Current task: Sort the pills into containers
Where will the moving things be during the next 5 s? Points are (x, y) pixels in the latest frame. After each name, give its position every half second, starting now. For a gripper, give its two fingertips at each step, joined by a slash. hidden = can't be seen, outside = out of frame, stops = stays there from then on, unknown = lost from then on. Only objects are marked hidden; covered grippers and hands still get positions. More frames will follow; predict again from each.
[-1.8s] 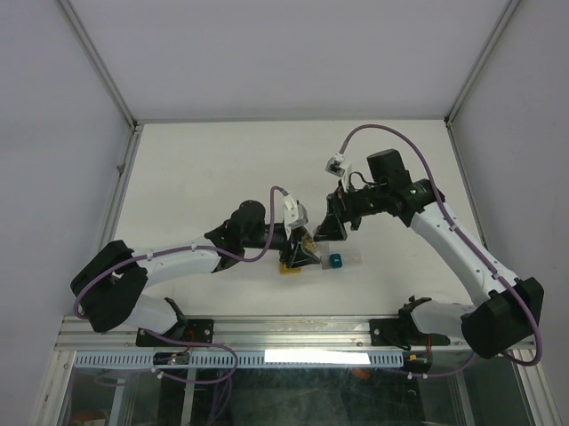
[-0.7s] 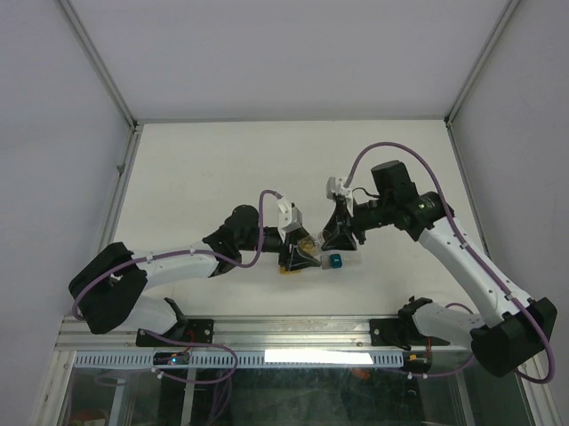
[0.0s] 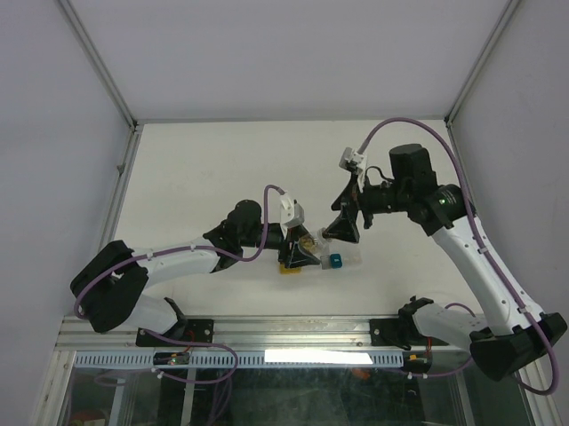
clear pill bottle: (313, 241) (312, 241) (311, 241) (313, 240) (314, 238) (313, 237) (314, 238) (314, 237) (313, 232) (313, 224) (312, 215)
bottle cap with orange center: (325, 234) (324, 234) (322, 234) (324, 233) (326, 230) (325, 229) (325, 231) (325, 231) (323, 224) (320, 214) (317, 204)
robot's left gripper: (319, 245)/(320, 260) (319, 245)/(320, 259) (319, 243)/(321, 257) (324, 242)/(323, 257) (322, 242)/(322, 257) (321, 242)/(321, 257) (322, 243)/(321, 259) (322, 242)/(321, 258) (322, 234)/(324, 249) (326, 222)/(333, 235) (321, 208)/(331, 218)
robot's right gripper: (323, 233)/(331, 208) (319, 238)/(327, 228) (318, 239)/(322, 233) (325, 241)/(323, 226) (326, 240)/(333, 212) (322, 237)/(325, 231) (329, 243)/(327, 230) (324, 244)/(327, 213) (312, 229)/(322, 216) (306, 204)/(315, 188) (305, 199)/(313, 185)

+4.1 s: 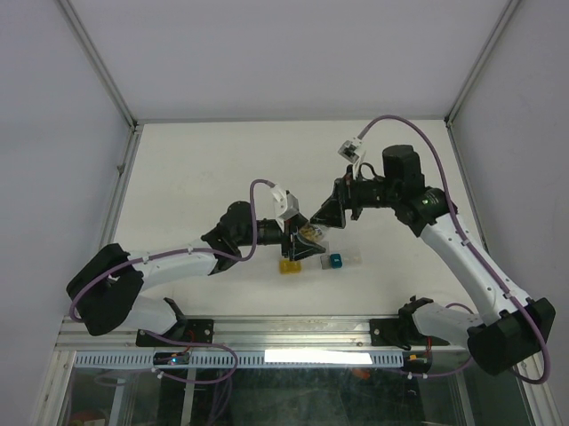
clear pill bottle: (313, 231) (313, 222) (312, 213) (312, 206) (314, 206) (320, 211) (320, 212) (317, 204) (320, 201) (322, 200) (317, 203)
bottle cap with orange center: (323, 222) (320, 211) (316, 201) (314, 192) (317, 192) (328, 199) (324, 199) (319, 191) stops
robot's left gripper: (322, 233)/(326, 248) (324, 217)/(332, 229) (322, 207)/(331, 217) (323, 205)/(333, 215) (326, 208)/(331, 221) (339, 225)/(329, 238) (333, 212)/(334, 228) (324, 198)/(337, 210) (327, 196)/(341, 207) (329, 196)/(343, 207) (332, 197)/(343, 210)
robot's right gripper: (311, 219)/(321, 207) (306, 202)/(314, 186) (305, 197)/(312, 184) (306, 190)/(310, 183) (307, 195)/(309, 186) (316, 210)/(312, 195) (335, 193)/(343, 154) (321, 191)/(333, 170) (312, 190)/(323, 169) (310, 187)/(316, 174) (312, 191)/(315, 180)

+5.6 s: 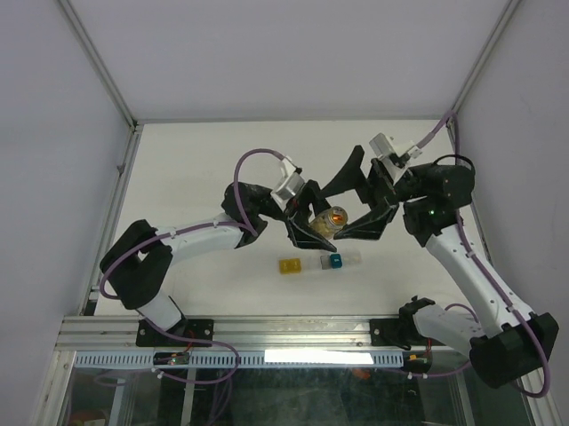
clear pill bottle: (326, 224) (328, 230) (327, 232) (326, 232) (325, 231) (327, 228) (324, 235) (320, 235) (320, 234) (324, 230) (329, 230)
bottle cap with orange center: (337, 217) (341, 222) (339, 224) (338, 224) (338, 224) (343, 222) (335, 230) (334, 228) (335, 228) (343, 228) (345, 227)
robot's left gripper: (348, 229)/(338, 247) (341, 229)/(342, 248) (333, 225)/(339, 242) (333, 225)/(338, 242) (331, 226)/(336, 243) (337, 230)/(336, 247) (329, 238)/(329, 254) (328, 237)/(328, 253) (328, 237)/(328, 253) (334, 232)/(332, 250) (340, 232)/(339, 249)
robot's right gripper: (332, 232)/(317, 195) (340, 211)/(348, 175) (329, 224)/(341, 203) (330, 225)/(340, 211) (331, 225)/(336, 216) (338, 232)/(335, 216) (338, 242)/(339, 206) (329, 241)/(335, 220) (331, 238)/(333, 228) (341, 236)/(338, 222) (346, 232)/(341, 217)

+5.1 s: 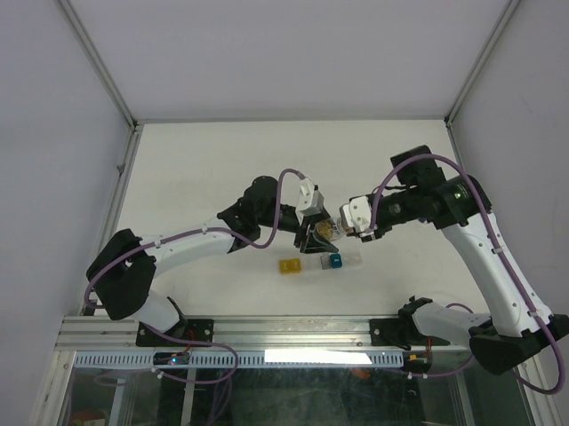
clear pill bottle: (330, 230) (330, 236) (330, 240) (329, 240) (330, 241) (332, 241) (333, 243) (332, 244) (330, 243) (330, 242) (334, 244)
bottle cap with orange center: (345, 226) (342, 231) (341, 233) (341, 231) (344, 234) (346, 236) (346, 238) (344, 238) (343, 236) (342, 236) (349, 238)
robot's left gripper: (341, 233)/(339, 250) (345, 242)/(340, 258) (336, 249)/(335, 265) (338, 237)/(340, 255) (338, 236)/(340, 253) (343, 239)/(343, 257) (343, 244)/(342, 261) stops
robot's right gripper: (346, 232)/(342, 217) (348, 235)/(340, 221) (354, 244)/(362, 205) (336, 236)/(347, 222) (339, 237)/(342, 230) (348, 241)/(342, 228) (358, 251)/(345, 215) (343, 242)/(354, 219) (334, 241)/(343, 227) (338, 241)/(342, 232) (345, 245)/(340, 228)

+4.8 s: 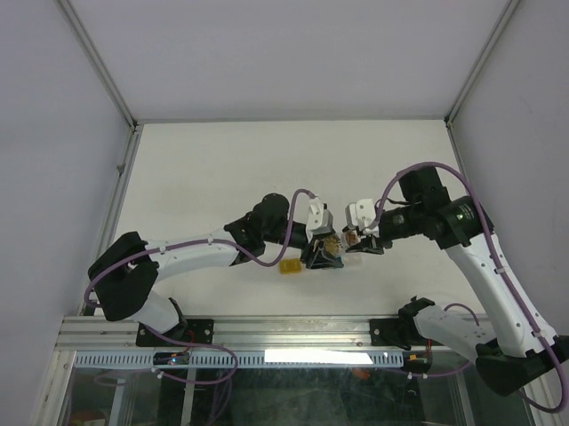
bottle cap with orange center: (350, 238) (348, 237) (342, 236) (341, 235) (343, 236) (341, 238) (338, 239) (336, 237) (338, 236) (341, 238) (348, 237)
robot's left gripper: (344, 246)/(343, 263) (341, 247)/(340, 263) (337, 247)/(337, 264) (337, 245)/(338, 262) (338, 249)/(338, 266) (337, 249)/(336, 266) (333, 251)/(332, 268) (334, 249)/(333, 265) (332, 248)/(331, 264) (336, 249)/(334, 266) (334, 253)/(332, 270)
robot's right gripper: (346, 247)/(343, 232) (346, 250)/(338, 213) (339, 246)/(350, 218) (336, 239)/(344, 228) (341, 248)/(341, 233) (345, 246)/(337, 224) (340, 251)/(342, 216) (332, 246)/(339, 226) (333, 245)/(335, 234) (342, 248)/(336, 233) (347, 245)/(340, 230)

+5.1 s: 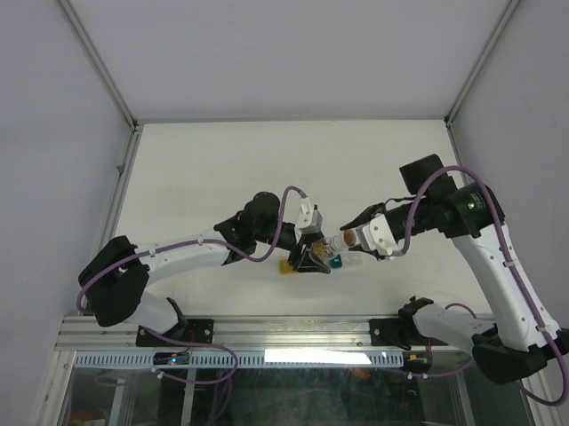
clear pill bottle: (326, 248) (313, 251) (308, 255) (309, 256) hidden hidden hidden hidden hidden hidden hidden
robot's left gripper: (333, 254)/(331, 270) (311, 256)/(313, 271) (304, 261)/(309, 275) (303, 264)/(308, 278) (299, 262)/(305, 277) (294, 265)/(300, 280) stops
robot's right gripper: (348, 246)/(341, 231) (356, 230)/(361, 219) (363, 220)/(370, 215) (366, 221)/(374, 217) (365, 223)/(373, 219) stops

